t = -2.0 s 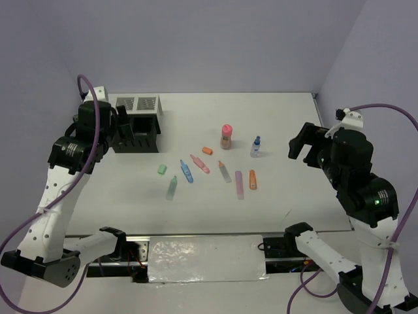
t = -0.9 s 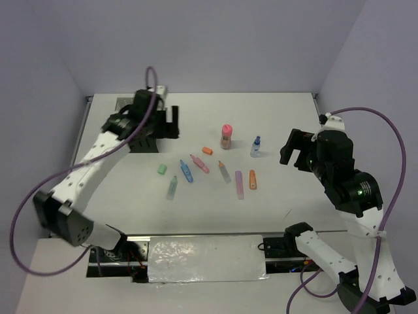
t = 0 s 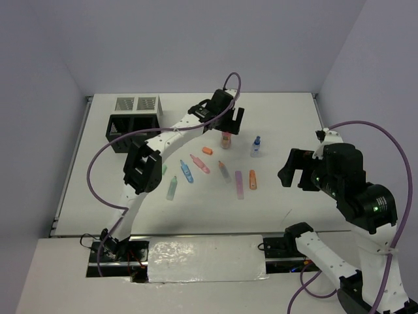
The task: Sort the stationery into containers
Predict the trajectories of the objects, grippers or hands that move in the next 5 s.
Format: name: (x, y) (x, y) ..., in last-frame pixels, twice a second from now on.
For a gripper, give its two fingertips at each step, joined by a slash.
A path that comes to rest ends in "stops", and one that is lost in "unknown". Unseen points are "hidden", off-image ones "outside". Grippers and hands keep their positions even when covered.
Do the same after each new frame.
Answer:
pink-capped clear tube: (226, 136) (227, 136) (215, 117) (136, 78) (117, 87) (122, 99) (126, 103) hidden hidden (127, 105) (127, 105)
blue-capped clear bottle: (255, 147) (255, 147) (255, 147) (255, 147) (255, 147) (255, 147) (255, 147) (255, 146) (256, 145) (251, 143) (239, 140)
robot's left gripper: (220, 126)/(238, 131) (223, 129)/(233, 132) (213, 113)/(224, 115) (114, 73)/(125, 68) (105, 84)/(114, 78) (111, 99)/(125, 91) (113, 88)/(131, 78) (142, 118)/(163, 113) (140, 125)/(161, 123) (187, 131)/(205, 138) (218, 122)/(233, 137)
robot's right gripper: (280, 172)/(305, 174) (280, 171)/(306, 173) (279, 168)/(305, 170) (267, 162)/(291, 164) (262, 156)/(285, 158) (259, 153)/(282, 155) (257, 153)/(279, 156) (252, 143)/(263, 143) (255, 140)/(260, 141) (251, 135)/(256, 136) (233, 125)/(238, 124)

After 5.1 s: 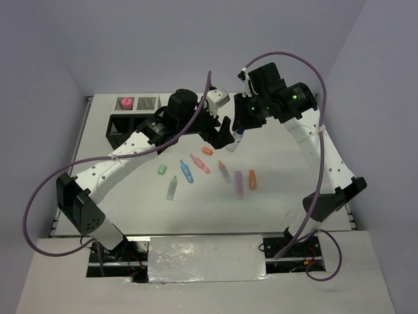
blue-capped clear bottle: (236, 139) (234, 144) (232, 146) (228, 147) (216, 135) (178, 107) (143, 89) (149, 102) (152, 103) stops
robot's left gripper: (220, 124)/(234, 138) (227, 135)/(237, 148) (230, 138)/(238, 149) (232, 143)/(236, 149) (219, 133)/(224, 138) (148, 87)/(156, 86) (134, 80)/(141, 78) (140, 96)/(147, 94) (129, 82)/(149, 76) (119, 105)/(141, 98) (113, 147)/(136, 140)
robot's right gripper: (234, 130)/(239, 129) (233, 134)/(238, 133) (230, 135)/(235, 135) (230, 134)/(236, 134) (226, 121)/(248, 126) (250, 125)/(270, 131) (247, 138)/(267, 143) (245, 137)/(265, 141) (244, 140)/(263, 144) (231, 158)/(251, 157) (225, 168)/(237, 165)

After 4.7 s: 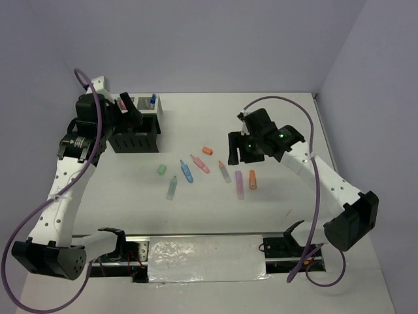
grey highlighter with orange tip: (225, 171) (225, 171) (225, 171) (224, 165) (244, 154) (251, 171) (250, 175) (248, 176) stops
robot's left gripper: (117, 120)/(140, 113) (114, 149)/(137, 142) (115, 149)/(138, 143) (119, 143)/(142, 137) (183, 137)/(203, 132) (202, 147)/(217, 138) (205, 153)/(217, 145) (203, 155)/(214, 147) (201, 153)/(211, 146) (202, 153)/(209, 148) (205, 152)/(209, 149)
robot's right gripper: (230, 163)/(245, 161) (224, 169)/(234, 167) (222, 174)/(231, 171) (222, 174)/(227, 173) (241, 149)/(247, 149) (251, 175)/(256, 175) (248, 179)/(253, 178) (246, 179)/(251, 178) stops

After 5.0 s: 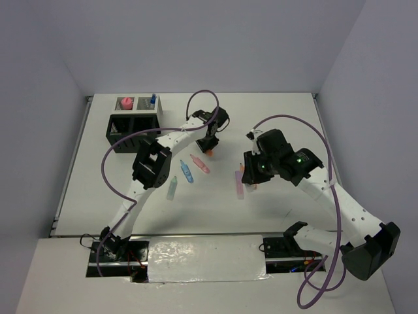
grey highlighter with orange tip: (246, 177) (231, 163) (217, 149) (210, 144) (207, 139) (206, 133) (206, 124) (207, 115) (207, 112) (205, 115) (204, 122)
orange highlighter cap: (208, 152) (216, 111) (214, 105) (208, 112) (207, 111) (207, 109) (206, 106) (207, 96) (207, 94) (205, 97) (204, 105)
robot's left gripper: (205, 152)/(209, 149) (228, 114)/(232, 112) (218, 100)/(216, 103) (210, 107)/(208, 110) (211, 106)/(209, 109) (211, 105)/(209, 108) (210, 103)/(208, 106) (212, 104)/(211, 109) (212, 105)/(211, 109) (209, 108)/(205, 113) (210, 119)/(204, 124)
robot's right gripper: (243, 181)/(249, 180) (228, 172)/(232, 170) (215, 150)/(216, 149) (207, 148)/(208, 145) (203, 141)/(204, 139) (204, 138)/(205, 135) (205, 128)/(206, 126) (205, 117)/(207, 114) (205, 119)/(207, 115) (205, 134)/(203, 123) (204, 129)/(197, 121)

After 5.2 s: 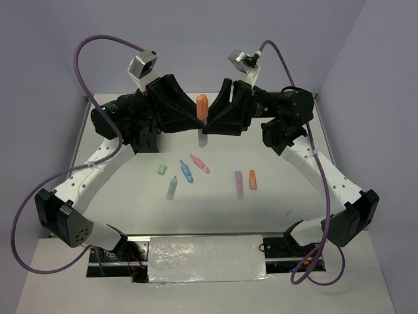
grey highlighter with orange tip: (202, 124) (205, 121) (205, 121) (207, 112) (215, 117) (215, 114) (212, 112) (211, 108) (203, 99) (228, 152) (200, 139)
orange highlighter cap: (202, 107) (204, 104) (202, 103) (205, 95) (213, 102) (212, 100) (209, 97) (208, 93) (194, 86) (222, 138) (196, 129)
robot's left gripper: (209, 117)/(204, 123) (212, 113)/(207, 119) (217, 102)/(207, 122) (207, 94)/(213, 109) (205, 89)/(210, 98) (207, 86)/(209, 94) (213, 90)/(215, 92) (215, 88)/(216, 89) (203, 85)/(204, 88) (234, 150)/(235, 152) (175, 100)/(179, 101)
robot's right gripper: (202, 129)/(195, 122) (206, 134)/(198, 127) (200, 131)/(198, 128) (204, 119)/(205, 116) (212, 123)/(213, 120) (210, 121)/(212, 118) (207, 119)/(209, 117) (206, 114)/(207, 112) (204, 92)/(204, 89) (227, 66)/(227, 66) (250, 108)/(261, 105)

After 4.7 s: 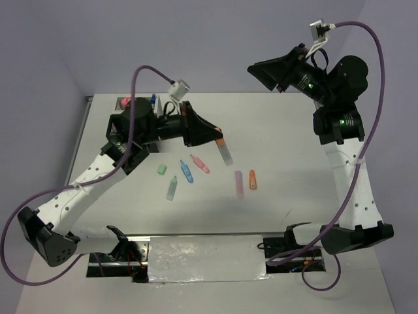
grey highlighter with orange tip: (224, 148) (189, 135) (154, 121) (145, 122) (144, 128) (143, 129) (143, 129) hidden hidden hidden hidden
orange highlighter cap: (219, 137) (185, 125) (151, 113) (143, 116) (142, 124) (140, 125) (140, 125) hidden hidden hidden hidden
purple highlighter: (239, 185) (239, 185) (239, 185) (239, 185) (239, 185) (239, 185) (240, 185) (229, 172) (213, 155) (211, 150) (185, 133)
robot's left gripper: (221, 132)/(223, 134) (151, 99)/(155, 98) (136, 105)/(140, 104) (134, 108)/(145, 106) (127, 104)/(149, 99) (127, 128)/(150, 124) (132, 137)/(155, 133) (155, 140)/(175, 136) (198, 145)/(213, 138) (208, 143)/(212, 141) (188, 119)/(192, 118)
robot's right gripper: (248, 67)/(253, 65) (252, 121)/(263, 117) (249, 136)/(260, 132) (247, 135)/(258, 132) (229, 143)/(246, 141) (235, 182)/(247, 180) (234, 186)/(245, 185) (227, 183)/(233, 182) (209, 157)/(214, 156) (207, 153)/(212, 151) (208, 150)/(228, 145)

